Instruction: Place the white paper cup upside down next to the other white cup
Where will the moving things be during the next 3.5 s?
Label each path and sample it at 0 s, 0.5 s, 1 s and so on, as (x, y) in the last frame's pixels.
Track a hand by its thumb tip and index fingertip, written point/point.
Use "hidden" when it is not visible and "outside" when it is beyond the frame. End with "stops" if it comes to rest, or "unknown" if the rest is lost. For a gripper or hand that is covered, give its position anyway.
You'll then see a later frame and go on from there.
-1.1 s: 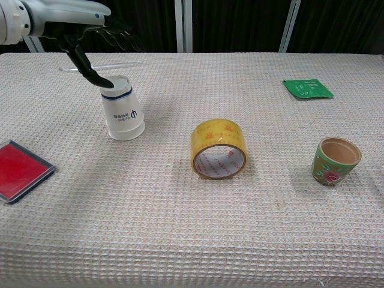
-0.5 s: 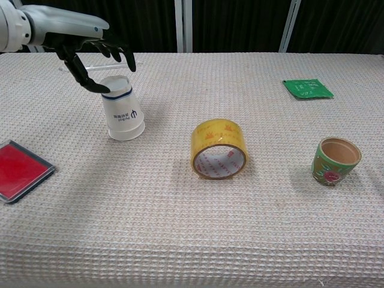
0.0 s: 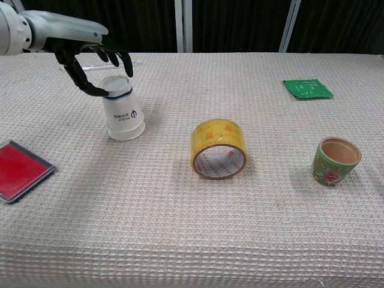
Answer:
white paper cup with blue stripe: (121, 104) (115, 92) (103, 49) (92, 53) (81, 98) (86, 113) stops
robot hand: (108, 94)/(131, 76) (100, 81)/(123, 65) (84, 34)/(108, 23) (73, 38)/(96, 27) (67, 88)/(88, 73) (72, 105)/(94, 85) (67, 107)/(94, 73) outside

